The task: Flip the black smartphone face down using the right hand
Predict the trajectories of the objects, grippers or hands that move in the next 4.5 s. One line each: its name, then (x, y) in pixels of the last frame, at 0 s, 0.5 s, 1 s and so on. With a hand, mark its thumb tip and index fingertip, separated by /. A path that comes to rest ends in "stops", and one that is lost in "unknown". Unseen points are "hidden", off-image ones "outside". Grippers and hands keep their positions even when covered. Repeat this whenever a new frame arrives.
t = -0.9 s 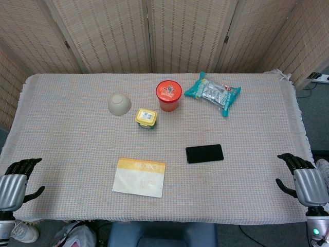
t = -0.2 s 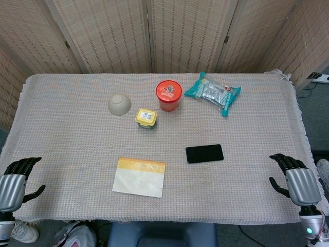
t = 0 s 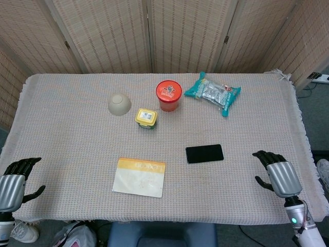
left robot hand: (44, 186)/(41, 158) (41, 188)/(37, 160) (39, 189)/(35, 161) (37, 189)/(32, 162) (36, 189)/(31, 162) (34, 189)/(28, 161) (33, 189)/(27, 161) (34, 188)/(29, 160) (39, 186)/(35, 158) (45, 184)/(41, 156)
right robot hand: (256, 177)/(253, 154) (229, 169)/(223, 147) (210, 164)/(203, 144) (207, 164)/(199, 145) (206, 162)/(198, 145) (204, 159)/(198, 147) (204, 156)/(199, 151) (207, 149)/(201, 140) (228, 155)/(224, 138) (251, 166)/(248, 143)

